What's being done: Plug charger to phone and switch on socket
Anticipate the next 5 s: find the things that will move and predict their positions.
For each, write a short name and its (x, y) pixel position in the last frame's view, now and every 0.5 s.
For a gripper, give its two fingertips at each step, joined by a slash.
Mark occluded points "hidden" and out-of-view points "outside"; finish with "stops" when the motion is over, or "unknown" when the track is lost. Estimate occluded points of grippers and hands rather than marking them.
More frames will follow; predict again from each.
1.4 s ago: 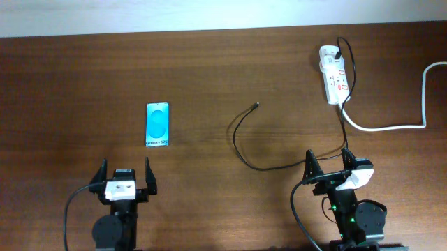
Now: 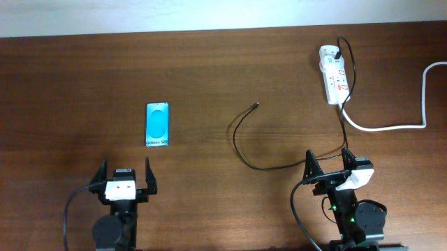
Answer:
robot's left gripper: (107, 161)/(145, 159) (107, 161)/(145, 159) (113, 152)/(155, 159) (124, 112)/(163, 118) (131, 122)/(164, 120) (134, 116)/(165, 113) (140, 126)/(169, 123) (141, 125)/(170, 127) (142, 123)/(170, 124) (145, 126)/(166, 127) (151, 127)/(172, 128)

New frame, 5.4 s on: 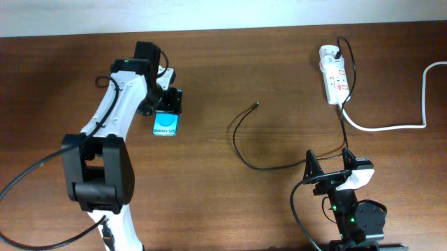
blue-screen smartphone: (168, 112) (188, 110) (207, 115) (206, 113) (205, 112) (201, 106) (196, 100) (199, 100) (206, 96) (209, 93) (213, 88)
robot's left gripper: (158, 111)/(180, 112) (179, 110)/(200, 108) (198, 119)/(218, 106) (206, 123)/(225, 107) (199, 118)/(219, 106) (187, 100)/(208, 91) (187, 99)/(208, 91) (191, 100)/(212, 91) (199, 99)/(218, 88) (202, 98)/(220, 83) (205, 91)/(222, 74)
robot's right gripper: (309, 152)/(342, 150) (309, 152)/(342, 150) (309, 152)/(342, 150) (309, 152)/(342, 150) (309, 152)/(342, 150) (278, 178)/(294, 164) (269, 193)/(281, 181) (300, 158)/(332, 154) (305, 156)/(333, 165) (262, 125)/(287, 125) (215, 101)/(241, 104)

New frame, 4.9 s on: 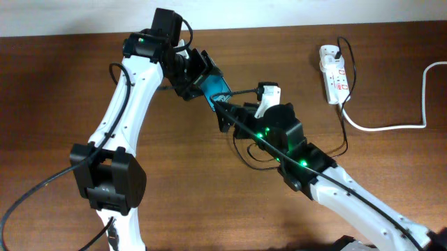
blue-screen smartphone: (213, 88) (215, 88) (217, 89) (218, 92) (218, 94) (255, 99) (264, 125) (243, 124) (223, 120) (203, 116) (184, 112)
robot's left gripper: (205, 91)/(221, 74) (210, 92)/(226, 74) (210, 92)/(226, 74) (210, 92)/(226, 73) (209, 92)/(226, 71) (193, 90)/(214, 68) (133, 108)/(174, 107) (132, 147)/(165, 137) (181, 130)/(195, 107) (173, 128)/(179, 101) (176, 122)/(175, 106)
robot's right gripper: (217, 104)/(244, 106) (214, 92)/(232, 94) (219, 91)/(225, 92) (223, 91)/(223, 91) (222, 91)/(222, 91) (255, 97)/(255, 98) (285, 138)/(286, 138) (252, 130)/(252, 130) (205, 108)/(205, 108) (198, 118)/(198, 118) (195, 115)/(195, 116)

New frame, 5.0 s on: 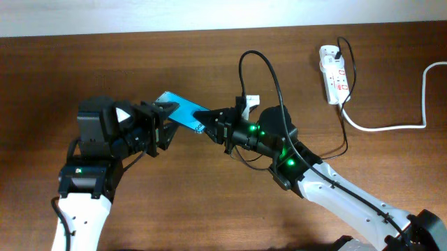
blue-screen smartphone: (184, 112) (181, 113) (179, 115) (173, 118) (172, 127) (173, 132) (173, 132) (173, 133) (173, 133) (194, 124) (202, 111)
black charger cable: (304, 125) (304, 125) (304, 125) (304, 125) (304, 125) (304, 125) (304, 125) (304, 125) (307, 131) (310, 139) (304, 139)
robot's left gripper: (176, 123)/(175, 105) (175, 118)/(174, 110) (175, 113)/(175, 113) (166, 112)/(167, 112) (171, 126)/(172, 126) (171, 128)/(172, 128) (171, 129)/(172, 128) (171, 130)/(172, 129) (171, 130)/(172, 129) (190, 119)/(191, 119) (204, 101)/(204, 101)
robot's right gripper: (195, 115)/(195, 116) (192, 120)/(192, 120) (192, 118)/(192, 123) (195, 120)/(204, 149) (259, 157)/(286, 173) (262, 115)/(282, 132) (245, 106)/(254, 121) (249, 102)/(253, 111) (253, 116)/(253, 116) (270, 145)/(270, 145) (251, 174)/(251, 173)

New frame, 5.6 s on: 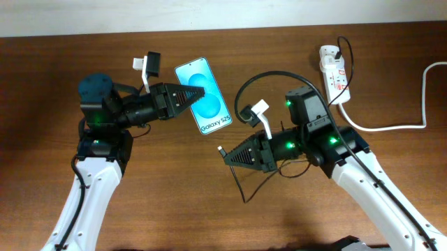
robot's right gripper: (226, 161)/(226, 161) (223, 147)/(223, 147) (222, 148)/(222, 148) (223, 151)/(223, 151) (222, 149)/(222, 149) (223, 153)/(223, 153) (222, 149)/(222, 149) (222, 150)/(223, 150) (229, 143)/(229, 143) stops

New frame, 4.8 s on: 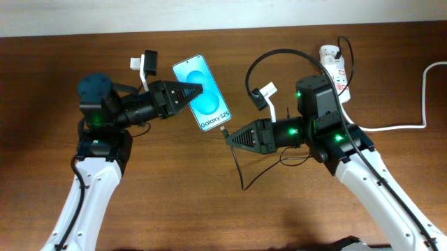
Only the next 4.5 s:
blue-screen smartphone: (202, 93) (201, 92) (200, 91) (201, 92) (201, 92) (199, 90) (197, 86) (196, 84) (195, 81) (186, 85)
black charger cable: (291, 128) (291, 128) (288, 129) (288, 128) (290, 127) (290, 126) (289, 125) (289, 124) (286, 121) (281, 122)
robot's left gripper: (200, 88)/(200, 87) (199, 87)/(200, 86) (199, 85)/(199, 85) (199, 86)/(199, 85) (200, 87)/(200, 86) (198, 85)/(198, 84) (196, 83)/(196, 82) (195, 81)/(195, 80) (193, 76)/(193, 76) (185, 80)/(185, 80)
robot's right gripper: (228, 142)/(228, 142) (227, 141)/(227, 141) (221, 145)/(221, 145) (222, 140)/(222, 140) (225, 137)/(225, 137) (223, 133)/(224, 133) (222, 129)/(222, 129) (221, 126)/(221, 126) (209, 116)/(210, 116) (207, 124)/(212, 118)

